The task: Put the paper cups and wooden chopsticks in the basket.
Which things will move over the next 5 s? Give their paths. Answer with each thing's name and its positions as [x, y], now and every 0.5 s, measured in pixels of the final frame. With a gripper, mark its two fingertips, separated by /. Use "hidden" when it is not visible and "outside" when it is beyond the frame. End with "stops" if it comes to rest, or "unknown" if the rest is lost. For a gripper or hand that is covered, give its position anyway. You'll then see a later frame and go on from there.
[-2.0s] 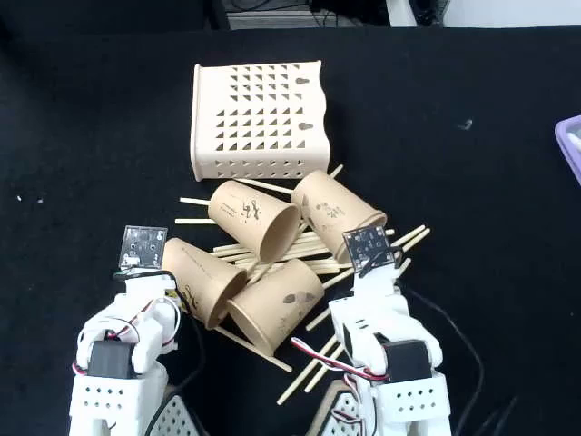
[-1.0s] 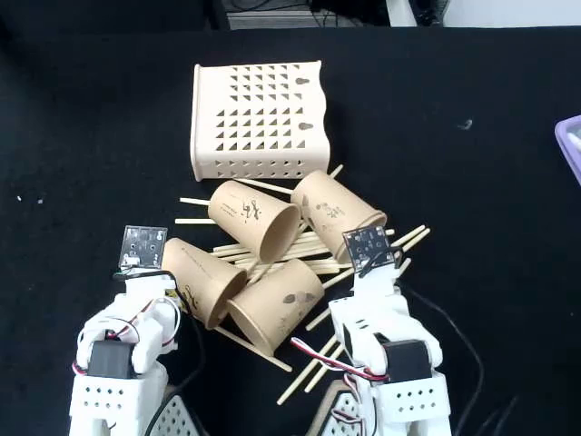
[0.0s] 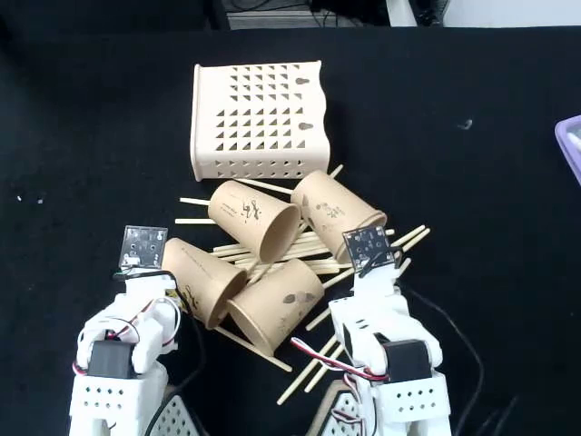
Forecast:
beige plastic basket: [260, 121] [260, 121] [260, 121] [260, 121] [260, 121] [260, 121] [249, 120] [221, 103] [152, 98] stops
brown paper cup: [199, 281] [197, 284] [193, 289] stops
left gripper: [158, 277]/[151, 277] [112, 259]/[106, 269] [35, 229]/[32, 255] [50, 182]/[42, 205] [126, 124]/[107, 131] [188, 109]/[168, 115] [169, 107]/[157, 113] [125, 108]/[117, 116] [113, 127]/[105, 134] [58, 94]/[48, 104] [99, 92]/[90, 102]
right gripper: [358, 278]/[365, 276] [369, 260]/[380, 267] [388, 230]/[406, 251] [388, 199]/[407, 218] [376, 167]/[390, 172] [372, 165]/[384, 167] [366, 166]/[378, 168] [363, 169]/[375, 171] stops

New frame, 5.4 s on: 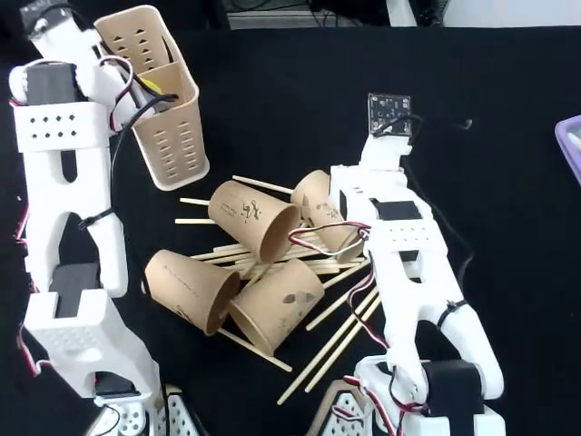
beige plastic basket: [152, 98] [192, 101] [232, 104] [262, 114] [286, 128] [289, 127] [291, 123] [289, 118] [284, 115] [278, 111] [273, 110]
left gripper: [133, 91]/[124, 100] [171, 97]/[163, 102] [210, 103]/[202, 104] [239, 113]/[230, 111] [261, 124]/[251, 121] [262, 123]/[253, 119] [219, 87]/[207, 90] [188, 72]/[174, 79] [184, 87]/[171, 93] [180, 102]/[169, 107] [188, 111]/[177, 115]
right gripper: [363, 170]/[375, 172] [390, 155]/[402, 158] [417, 140]/[429, 144] [397, 129]/[409, 131] [345, 121]/[358, 120] [358, 123]/[371, 123] [370, 126]/[383, 126] [371, 121]/[384, 122] [365, 113]/[377, 114] [358, 104]/[370, 105] [355, 104]/[366, 104]

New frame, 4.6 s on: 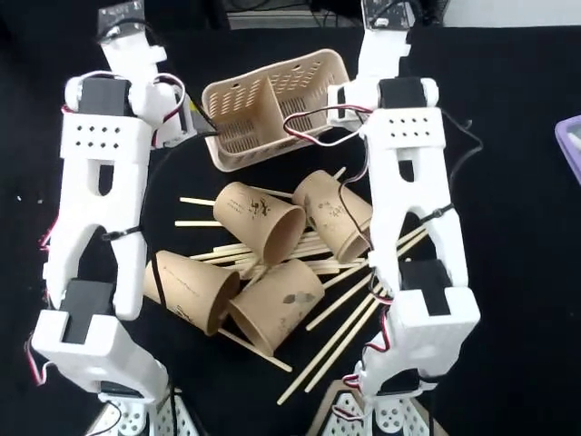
beige plastic basket: [277, 110] [272, 110] [268, 111] [260, 117] [257, 123] [254, 120] [246, 118] [239, 122] [244, 127] [249, 129] [249, 129]
left gripper: [180, 104]/[168, 110] [190, 112]/[179, 116] [199, 120]/[190, 123] [203, 121]/[194, 123] [200, 113]/[191, 115] [192, 102]/[183, 105] [183, 94]/[174, 99] [191, 101]/[182, 105] [194, 108]/[185, 111] [200, 114]/[191, 116] [200, 113]/[191, 116]
right gripper: [357, 103]/[369, 104] [354, 104]/[366, 104] [351, 105]/[363, 105] [344, 106]/[355, 106] [338, 103]/[348, 102] [328, 96]/[339, 95] [316, 91]/[327, 89] [309, 96]/[320, 95] [311, 103]/[322, 101] [314, 106]/[325, 104] [315, 106]/[326, 104]

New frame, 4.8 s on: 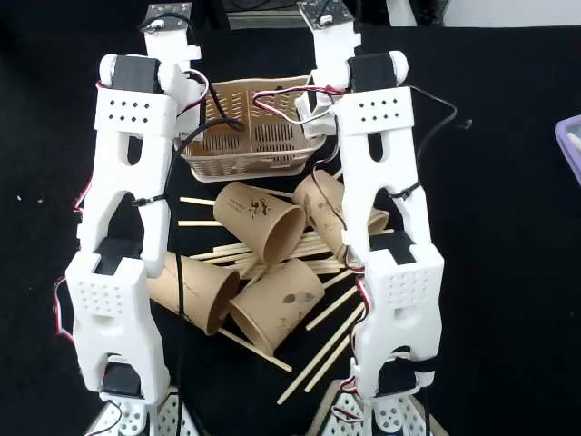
beige plastic basket: [249, 129] [249, 129] [257, 139] [258, 140] [261, 131] stops
left gripper: [200, 114]/[191, 116] [200, 112]/[191, 114] [205, 118]/[196, 120] [203, 118]/[194, 120] [195, 101]/[186, 104] [188, 81]/[179, 85] [153, 79]/[143, 85] [118, 82]/[107, 90] [97, 114]/[86, 122] [116, 174]/[102, 183] [138, 225]/[111, 240]
right gripper: [314, 106]/[325, 104] [316, 105]/[327, 104] [323, 126]/[334, 124] [324, 143]/[335, 141] [333, 107]/[344, 106] [340, 64]/[352, 64] [352, 65]/[364, 65] [364, 67]/[377, 68] [375, 79]/[389, 80] [377, 112]/[395, 114] [364, 161]/[387, 165]

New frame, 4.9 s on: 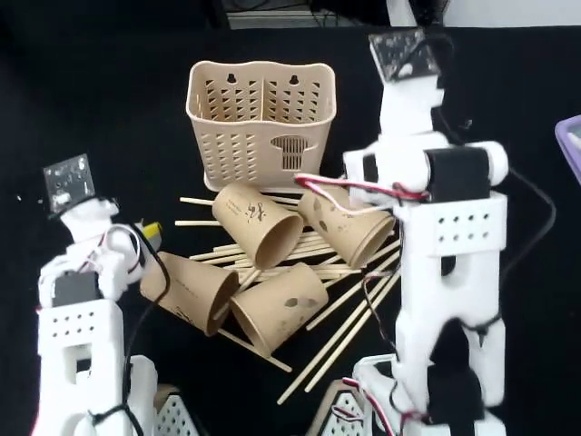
nested brown paper cups: [346, 222] [348, 218] [350, 215] [351, 212] [347, 213] [343, 214] [374, 208] [429, 198] [474, 231] [475, 239] [476, 247]
left gripper: [138, 224]/[111, 239] [138, 227]/[111, 245] [139, 230]/[112, 251] [139, 233]/[113, 257] stops
right gripper: [365, 156]/[388, 161] [360, 180]/[382, 182] [355, 205]/[377, 203] [350, 229]/[371, 224] [352, 228]/[368, 224] [353, 227]/[364, 224] [378, 224]/[388, 221] [418, 218]/[429, 216] [462, 223]/[473, 222] [462, 230]/[473, 229] [462, 238]/[473, 237]

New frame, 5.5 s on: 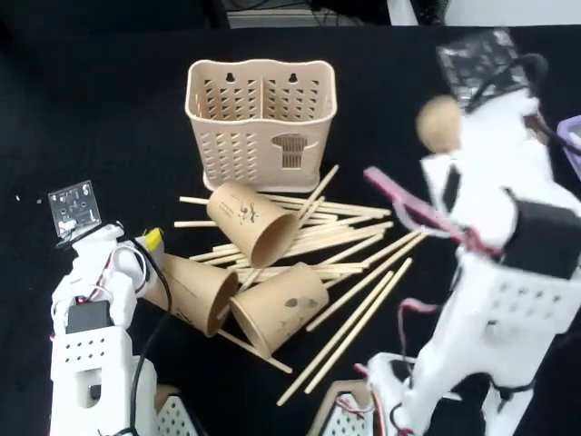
nested brown paper cups: [479, 125] [340, 56] [307, 80] [300, 94] [294, 105] stops
right gripper: [468, 132]/[479, 126] [332, 69]/[344, 62] [293, 76]/[303, 69] [286, 76]/[303, 60] [288, 88]/[311, 66] [304, 166]/[330, 146] [248, 273]/[267, 254] [246, 263]/[271, 247] [244, 253]/[282, 241] [246, 243]/[290, 234] [251, 238]/[292, 230]

